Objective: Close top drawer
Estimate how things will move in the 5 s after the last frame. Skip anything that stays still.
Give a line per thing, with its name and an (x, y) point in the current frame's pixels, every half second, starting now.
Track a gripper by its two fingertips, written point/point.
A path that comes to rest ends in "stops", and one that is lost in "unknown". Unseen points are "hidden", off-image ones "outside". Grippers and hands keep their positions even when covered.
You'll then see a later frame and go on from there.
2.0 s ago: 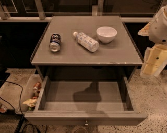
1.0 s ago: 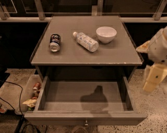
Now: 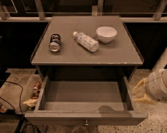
gray wooden drawer with metal knob: (86, 98) (86, 98) (86, 98) (86, 98) (86, 98) (86, 98) (86, 98) (86, 98) (86, 98) (86, 93) (86, 89)
robot gripper with yellow fingers: (131, 92)/(132, 99) (130, 95)/(130, 99) (126, 107)/(126, 111) (122, 119)/(122, 122) (117, 126)/(117, 129) (113, 126)/(114, 130) (112, 125)/(113, 130) (112, 124)/(113, 131) (112, 120)/(115, 132) (110, 113)/(112, 123) (109, 107)/(109, 113)

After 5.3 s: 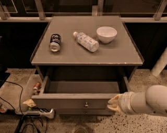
gray wooden drawer with metal knob: (86, 85) (86, 84) (86, 83) (86, 82) (86, 81) (86, 76) (86, 75) (86, 75) (86, 75) (86, 74) (86, 72)
robot gripper with yellow fingers: (108, 102)/(108, 106) (108, 100)/(108, 103) (108, 97)/(108, 100) (108, 96)/(107, 99) (109, 94)/(106, 106) (113, 84)/(107, 113) (114, 84)/(107, 114) (111, 90)/(106, 109) (108, 91)/(105, 100) (107, 89)/(105, 96) (109, 84)/(105, 103)

